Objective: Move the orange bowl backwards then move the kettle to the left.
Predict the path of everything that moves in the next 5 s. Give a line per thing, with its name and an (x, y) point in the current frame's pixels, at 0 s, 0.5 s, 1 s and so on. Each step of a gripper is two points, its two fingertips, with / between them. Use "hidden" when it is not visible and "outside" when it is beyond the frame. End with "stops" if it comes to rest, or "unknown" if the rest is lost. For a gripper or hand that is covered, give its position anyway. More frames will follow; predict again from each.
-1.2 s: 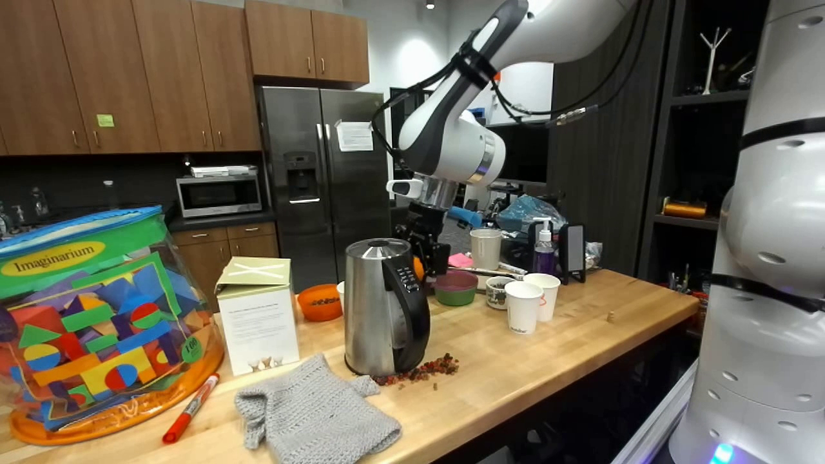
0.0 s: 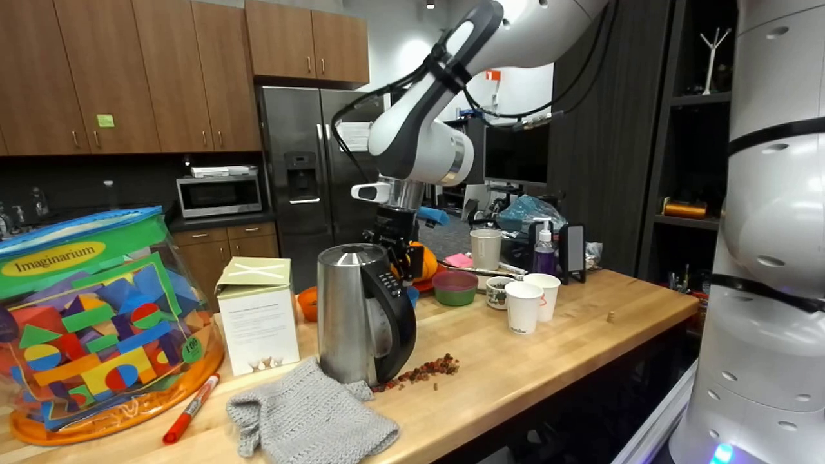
stainless steel kettle: (365, 314) (358, 317) (351, 318) stops
gripper: (367, 284)/(399, 298) (359, 285)/(392, 299) (352, 287)/(386, 299) (350, 287)/(384, 299) (373, 280)/(404, 292) (413, 262)/(444, 272) (450, 251)/(485, 259) (484, 249)/(519, 262) (501, 221)/(536, 235) (516, 198)/(554, 211) (517, 197)/(555, 210)

